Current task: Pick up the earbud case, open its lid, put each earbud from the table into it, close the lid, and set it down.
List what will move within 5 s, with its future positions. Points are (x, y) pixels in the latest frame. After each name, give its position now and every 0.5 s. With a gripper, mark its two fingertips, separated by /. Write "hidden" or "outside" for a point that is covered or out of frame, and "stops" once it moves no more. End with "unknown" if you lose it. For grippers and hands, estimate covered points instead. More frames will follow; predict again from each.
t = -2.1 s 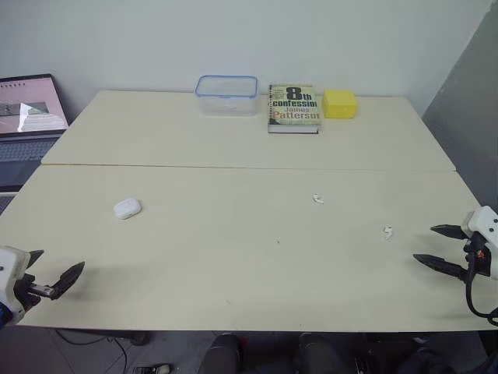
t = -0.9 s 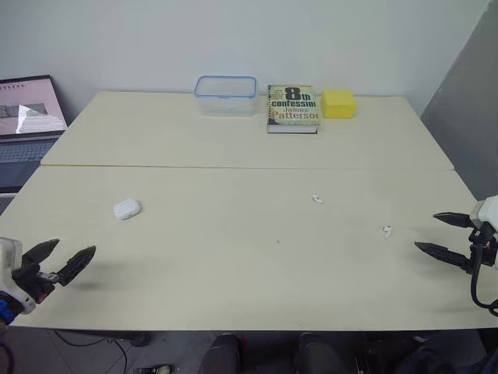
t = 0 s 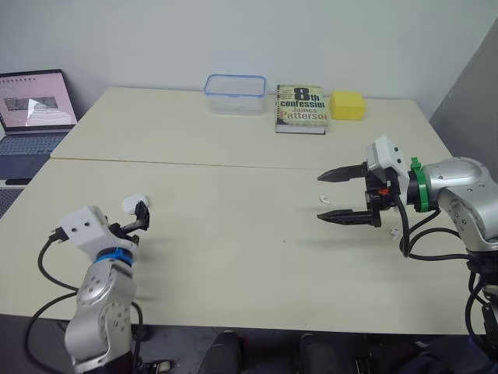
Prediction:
white earbud case: (135, 204) (130, 206) (131, 206) (132, 206) (130, 206) (128, 206) (230, 220) (292, 231) (294, 234) (294, 228) (297, 227)
left gripper: (109, 209)/(142, 201) (111, 213)/(144, 206) (116, 210)/(149, 203) (119, 207)/(151, 200) (119, 208)/(146, 201) (118, 209)/(141, 202) (224, 211)/(239, 229) (290, 215)/(297, 249) (294, 218)/(298, 252) (287, 212)/(293, 247) (281, 210)/(288, 248)
right gripper: (317, 178)/(317, 216) (313, 175)/(313, 213) (312, 177)/(312, 215) (311, 179)/(311, 217) (312, 180)/(312, 217) (312, 180)/(312, 218) (312, 211)/(307, 239) (304, 231)/(296, 251) (292, 234)/(285, 247) (293, 232)/(287, 238) (297, 228)/(291, 237)

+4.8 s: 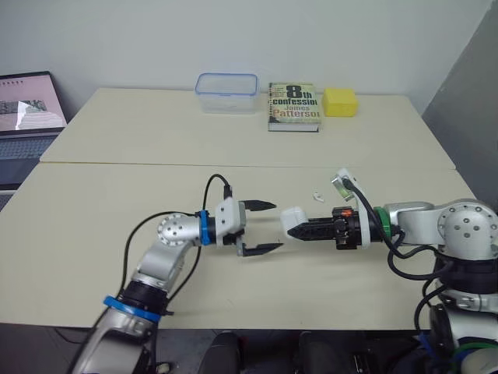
white earbud case: (294, 223) (301, 234) (302, 239) (302, 240) (305, 240) (306, 242) (305, 244) (302, 245) (297, 246) (288, 245) (275, 241)
left gripper: (277, 206)/(284, 244) (288, 216)/(293, 254) (295, 220)/(299, 257) (297, 223)/(301, 254) (298, 229)/(301, 249) (299, 231)/(302, 248) (299, 226)/(302, 252) (298, 229)/(301, 254) (290, 234)/(295, 253) (281, 237)/(287, 251) (270, 237)/(276, 249)
right gripper: (293, 227)/(287, 232) (303, 229)/(298, 244) (304, 230)/(300, 249) (304, 231)/(300, 250) (307, 232)/(303, 251) (308, 233)/(305, 252) (306, 235)/(304, 254) (306, 235)/(304, 256) (308, 232)/(310, 263) (302, 225)/(306, 263) (286, 212)/(289, 251)

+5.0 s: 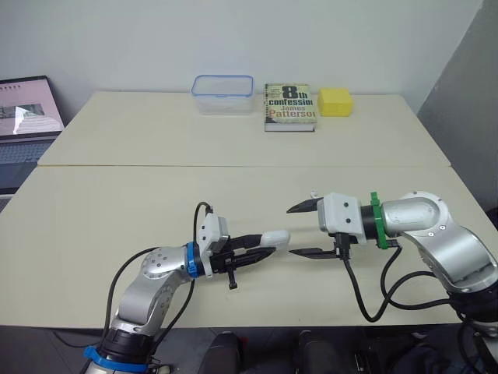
white earbud case: (275, 241) (277, 240) (272, 232) (251, 215) (233, 199) (237, 195) (237, 193) (237, 194) (239, 205) (239, 209) (239, 211)
white earbud: (315, 195) hidden (316, 196) (316, 196) (316, 196) (316, 196) (316, 196) (317, 197) (359, 253) (384, 277) (391, 279)
left gripper: (270, 237)/(276, 249) (272, 238)/(278, 250) (267, 232)/(274, 243) (248, 218)/(256, 226) (231, 204)/(241, 209) (233, 199)/(244, 205) (234, 198)/(245, 203) (234, 199)/(245, 204) (236, 209)/(247, 215) (236, 213)/(247, 219) (236, 215)/(247, 221)
right gripper: (286, 212)/(289, 251) (281, 201)/(282, 239) (300, 195)/(299, 233) (355, 210)/(345, 243) (391, 226)/(373, 254) (349, 193)/(326, 212) (321, 187)/(301, 200) (318, 194)/(310, 199) (356, 250)/(354, 258) (375, 265)/(379, 284) (383, 256)/(391, 288)

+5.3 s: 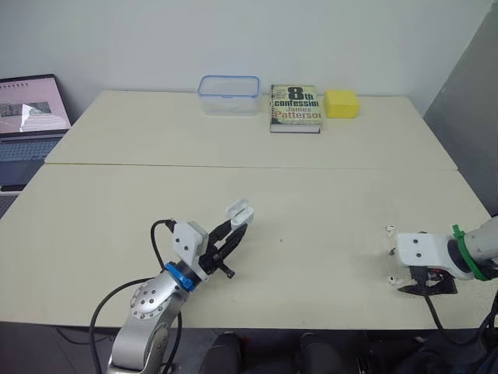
white earbud case: (240, 214) (241, 214) (242, 214) (245, 210) (253, 197) (256, 192) (258, 192) (259, 192) stops
white earbud: (391, 279) (382, 267) (372, 255) (339, 230) (266, 190) (253, 188) (255, 192) (257, 195) (260, 196) stops
white earbud: (390, 231) hidden hidden hidden (388, 231) (388, 231) hidden hidden (387, 229) (387, 229) (378, 226)
left gripper: (237, 218)/(248, 224) (238, 218)/(249, 224) (239, 218)/(250, 224) (241, 215)/(252, 220) (250, 202)/(261, 208) (253, 197)/(264, 204) (254, 197)/(265, 203) (256, 196)/(267, 202) stops
right gripper: (389, 252)/(397, 290) (379, 248)/(384, 276) (369, 243)/(371, 261) (336, 224)/(335, 235) (266, 186)/(261, 194) (254, 184)/(248, 191) (274, 183)/(265, 194) (306, 177)/(292, 195) (392, 201)/(364, 206) (401, 220)/(372, 221) (385, 221)/(367, 223)

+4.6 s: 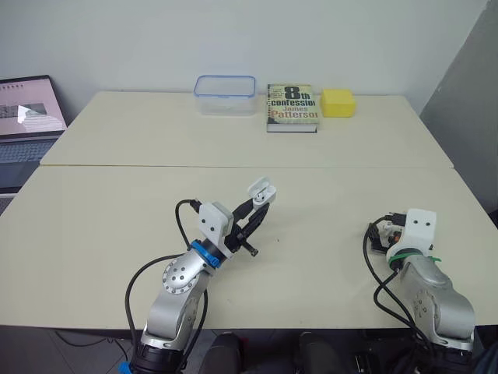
white earbud case: (262, 192) (261, 195) (260, 199) (258, 204) (257, 207) (259, 206) (260, 206) (260, 206) (260, 206) (261, 202) (265, 192)
white earbud: (261, 196) (260, 199) (258, 203) (256, 209) (255, 212) (257, 211) (258, 210) (258, 210) (258, 210) (260, 207) (263, 197)
white earbud: (387, 229) (376, 225) (377, 238) (385, 263) (392, 277) (394, 276) (394, 276) hidden hidden (358, 243) (303, 190)
left gripper: (259, 197)/(270, 203) (258, 199)/(269, 205) (257, 203)/(267, 209) (255, 208)/(265, 214) (254, 211)/(264, 217) (256, 210)/(266, 216) (257, 210)/(268, 216) (257, 210)/(268, 216) (257, 210)/(268, 216) (258, 206)/(269, 212) (261, 196)/(273, 202)
right gripper: (398, 224)/(370, 224) (381, 221)/(366, 222) (377, 234)/(372, 239) (381, 258)/(383, 268) (379, 268)/(389, 292) (377, 258)/(393, 292) (383, 255)/(398, 286) (388, 264)/(398, 284) (386, 267)/(391, 278) (356, 237)/(358, 248) (304, 184)/(298, 194)

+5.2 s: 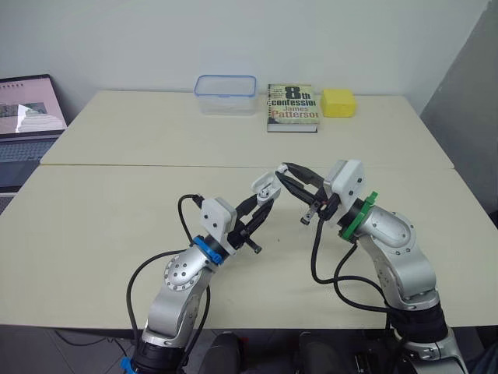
white earbud case: (266, 188) (266, 188) (265, 188) (267, 191) (272, 195) (280, 200) (293, 213) (308, 230) (309, 238) (300, 241) (286, 238)
white earbud: (265, 193) (264, 193) (264, 193) (265, 195) (270, 199) (276, 203) (288, 214) (300, 230) (302, 235) hidden hidden
white earbud: (282, 169) (277, 175) (273, 180) (274, 184) (279, 190) (287, 197) (302, 211) (316, 231) (318, 236) hidden hidden
left gripper: (262, 192)/(274, 199) (262, 192)/(274, 199) (262, 192)/(274, 199) (264, 195)/(275, 201) (268, 199)/(279, 205) (275, 204)/(285, 211) (286, 214)/(296, 225) (299, 230)/(307, 245) (301, 235)/(308, 251) (294, 237)/(301, 249) (282, 237)/(288, 245)
right gripper: (282, 163)/(275, 172) (279, 169)/(271, 178) (275, 175)/(268, 183) (277, 179)/(269, 187) (296, 174)/(285, 189) (327, 164)/(311, 191) (350, 161)/(335, 192) (329, 189)/(324, 204) (315, 216)/(314, 220) (318, 218)/(318, 223) (325, 207)/(324, 211)

